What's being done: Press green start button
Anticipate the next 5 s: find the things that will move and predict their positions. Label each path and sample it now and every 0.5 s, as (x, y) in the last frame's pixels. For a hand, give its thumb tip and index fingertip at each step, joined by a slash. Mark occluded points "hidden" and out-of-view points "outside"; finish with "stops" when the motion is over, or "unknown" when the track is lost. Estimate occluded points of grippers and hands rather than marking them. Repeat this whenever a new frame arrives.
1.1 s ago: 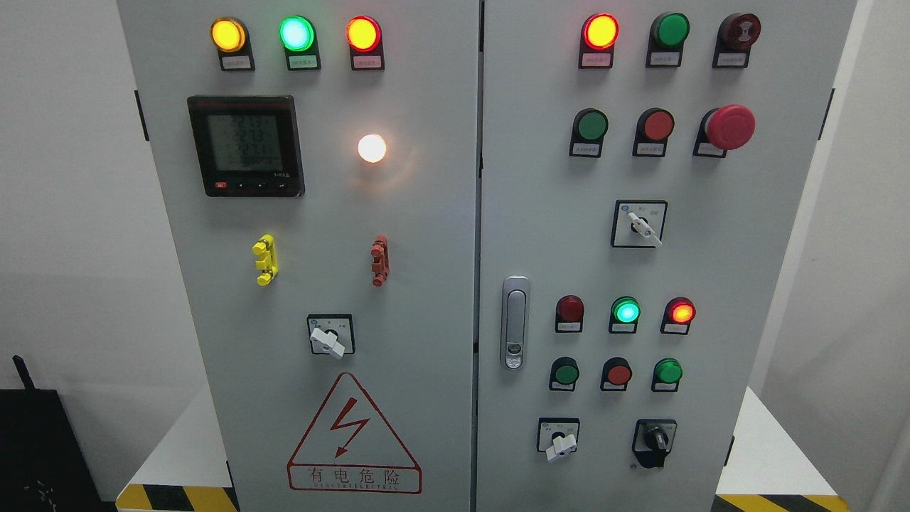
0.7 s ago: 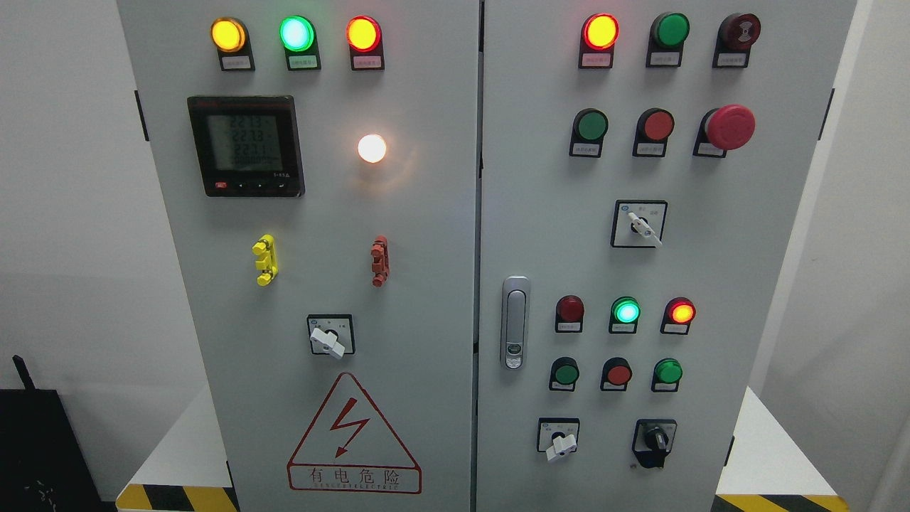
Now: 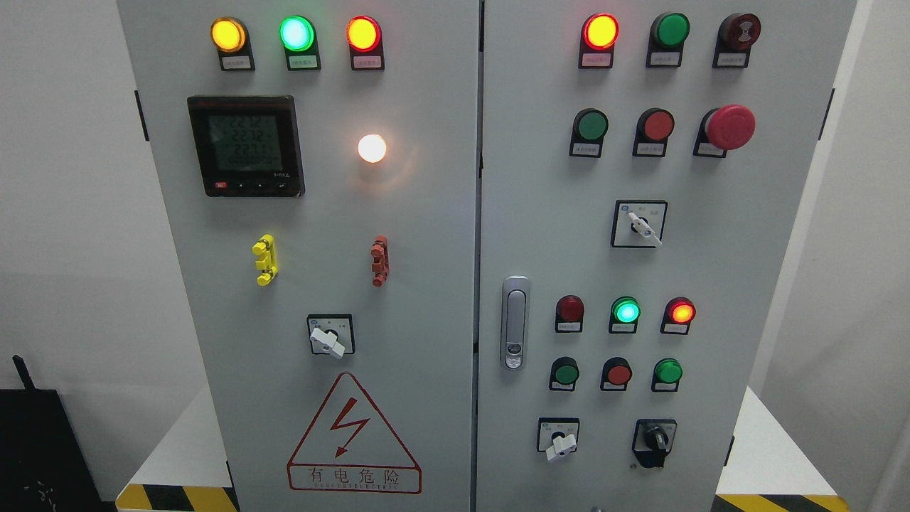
five-fingered robot hand: outside (573, 511)/(597, 468) (565, 511)/(592, 440) (558, 508)/(588, 422) (556, 486)/(590, 401) (563, 458)/(591, 383) (559, 455)/(583, 380) (548, 453)/(569, 380) stops

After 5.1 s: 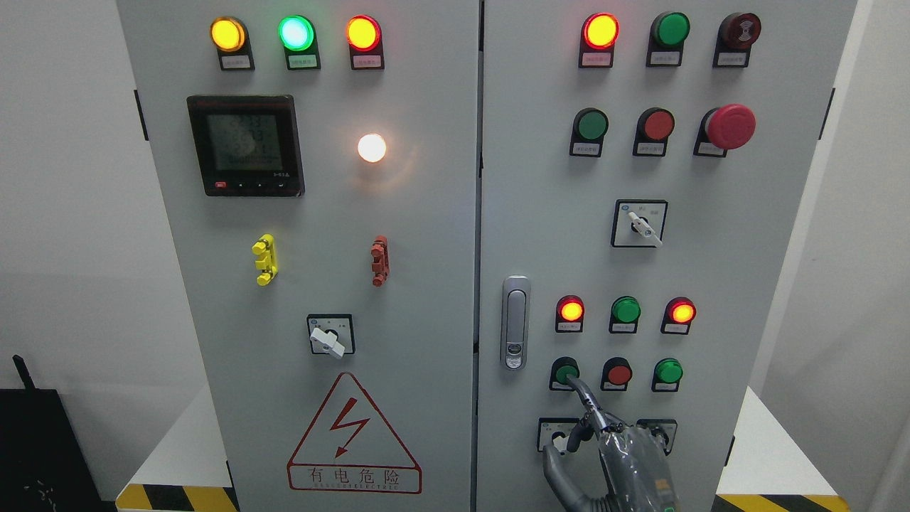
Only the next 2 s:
five-fingered robot hand: (550, 447)/(570, 378) (572, 479)/(601, 406) (594, 511)/(631, 434) (605, 511)/(643, 460) (609, 511)/(641, 471)

